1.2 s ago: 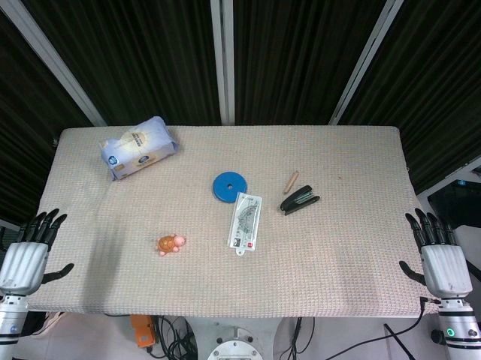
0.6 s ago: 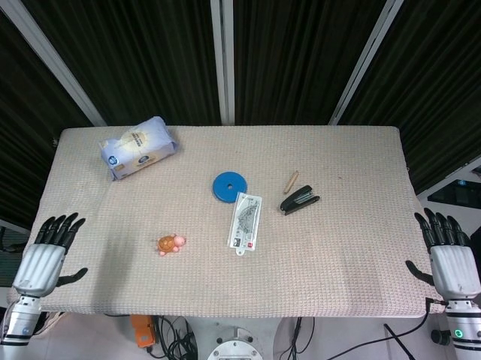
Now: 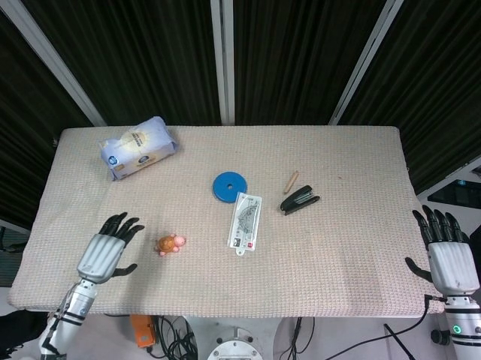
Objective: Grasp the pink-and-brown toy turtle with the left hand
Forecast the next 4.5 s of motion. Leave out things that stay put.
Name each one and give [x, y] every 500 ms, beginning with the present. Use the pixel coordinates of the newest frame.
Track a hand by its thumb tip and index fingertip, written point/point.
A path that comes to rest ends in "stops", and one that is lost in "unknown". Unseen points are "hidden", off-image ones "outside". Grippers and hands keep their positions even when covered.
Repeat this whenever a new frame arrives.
left robot hand: [137, 265]/[144, 227] [156, 260]/[162, 229] [165, 262]/[171, 233] [169, 256]/[174, 233] [167, 253]/[167, 238] [168, 253]/[171, 231] [167, 252]/[168, 234] [166, 251]/[166, 237] [145, 247]/[148, 218] [113, 245]/[115, 200]

